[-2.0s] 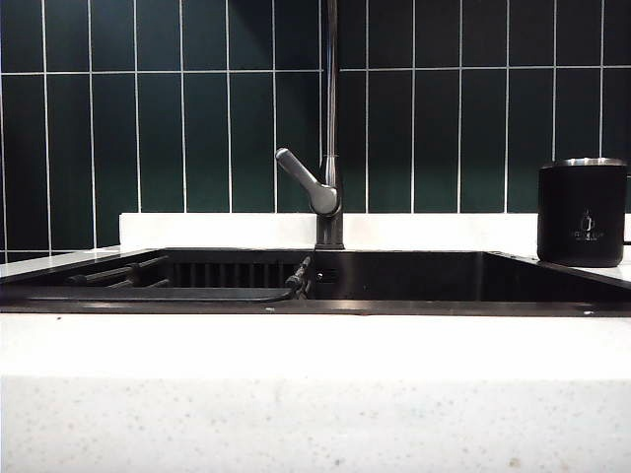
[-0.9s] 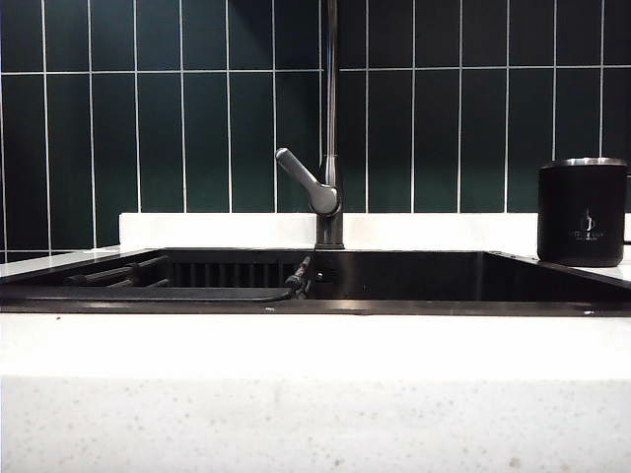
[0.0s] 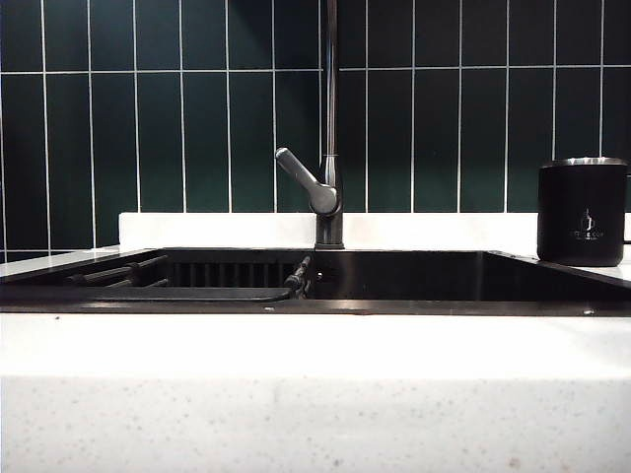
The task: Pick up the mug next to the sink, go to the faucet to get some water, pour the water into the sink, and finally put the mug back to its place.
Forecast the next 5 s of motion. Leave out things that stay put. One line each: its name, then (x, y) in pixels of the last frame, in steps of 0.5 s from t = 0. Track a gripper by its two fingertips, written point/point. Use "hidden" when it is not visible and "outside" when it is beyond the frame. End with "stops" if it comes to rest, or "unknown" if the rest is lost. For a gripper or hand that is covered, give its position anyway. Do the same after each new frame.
robot's left gripper: outside outside outside (15, 43)/(29, 37) (31, 67)/(49, 57) (85, 96)/(108, 85) (101, 120)/(125, 115) (114, 118)/(139, 114) (117, 112)/(142, 108) (122, 132)/(147, 128) (125, 132)/(150, 128)

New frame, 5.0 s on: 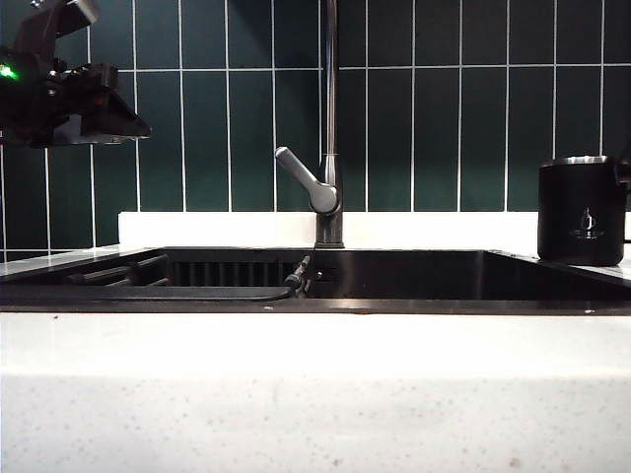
black mug with steel rim: (584, 212) (585, 210) (584, 208) (529, 161) (455, 96) (420, 76) (379, 72) (358, 60) (348, 60) (343, 60) (339, 86)
robot's left gripper: (125, 132)/(150, 128) (128, 134)/(152, 129) (134, 134)/(157, 129) (150, 112)/(171, 107) (184, 124)/(201, 117) (218, 145)/(232, 139) (256, 148)/(269, 141) (283, 153)/(292, 145) (292, 152)/(298, 142) (296, 156)/(300, 145) (295, 157)/(302, 148)
robot's right gripper: outside outside outside (591, 110)/(594, 109) (491, 80)/(493, 80) (462, 66)/(464, 67) (409, 81)/(411, 82) (396, 69)/(398, 70) (383, 72)/(385, 73) (377, 70)/(379, 71) (372, 108)/(374, 108)

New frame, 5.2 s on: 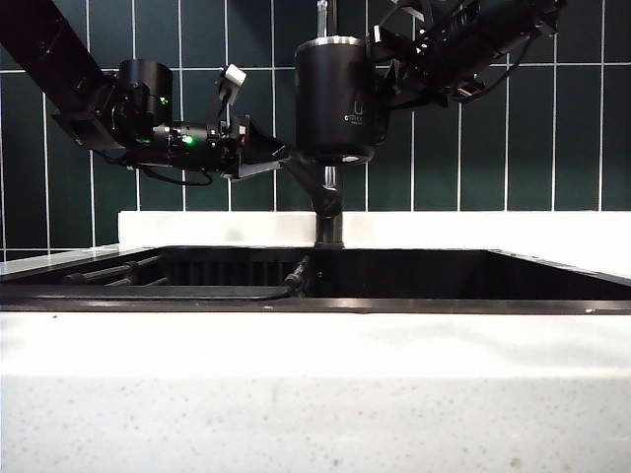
black mug with steel rim: (337, 101) (335, 98) (331, 95) (330, 96) (330, 99) (360, 138) (403, 174) (452, 171) (480, 167) (493, 166) (498, 151)
robot's left gripper: (292, 158)/(301, 151) (287, 160)/(299, 155) (287, 161)/(299, 155) (284, 163)/(299, 159) (284, 151)/(294, 148) (261, 74)/(272, 66) (211, 48)/(222, 44) (172, 101)/(176, 99) (151, 153)/(152, 153) (157, 170)/(158, 170) (158, 146)/(159, 146)
robot's right gripper: (371, 104)/(373, 105) (370, 98)/(372, 99) (364, 95)/(366, 96) (364, 96)/(366, 96) (363, 99)/(364, 100) (387, 116)/(389, 116) (424, 149)/(426, 148) (456, 135)/(457, 133) (470, 123)/(471, 121) (468, 121)/(468, 119) (468, 99)/(468, 96)

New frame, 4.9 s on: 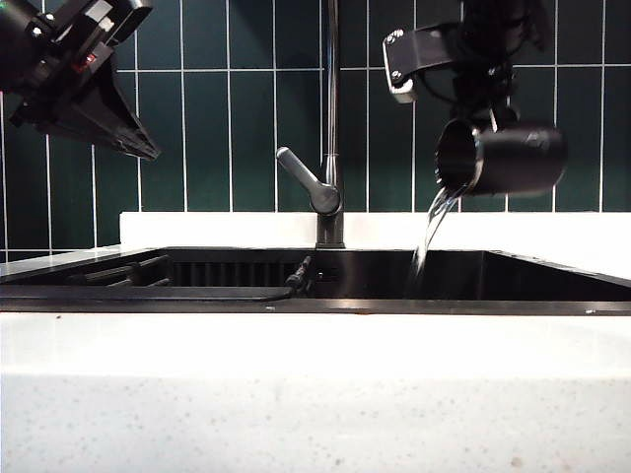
black mug with steel rim: (501, 158) (490, 132) (500, 118) (497, 127) (541, 151) (556, 181) (588, 188) (578, 202) (575, 211) (587, 212) (587, 212)
robot's left gripper: (159, 150)/(159, 149) (159, 145)/(159, 144) (159, 144)/(159, 144) (158, 141)/(158, 140) (150, 135)/(151, 134) (148, 116)/(148, 116) (148, 117)/(148, 116) (147, 117)/(148, 117) (150, 116)/(150, 116) (147, 122)/(147, 122) (140, 123)/(141, 122)
robot's right gripper: (464, 112)/(464, 110) (453, 88)/(452, 86) (460, 72)/(460, 70) (494, 73)/(495, 72) (588, 123)/(590, 123) (604, 146)/(606, 146) outside outside outside outside outside

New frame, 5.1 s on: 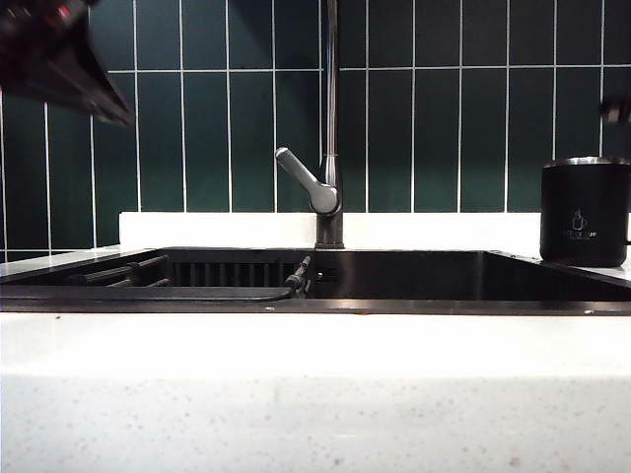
robot's left gripper: (134, 117)/(135, 116) outside outside outside outside outside outside outside outside outside outside

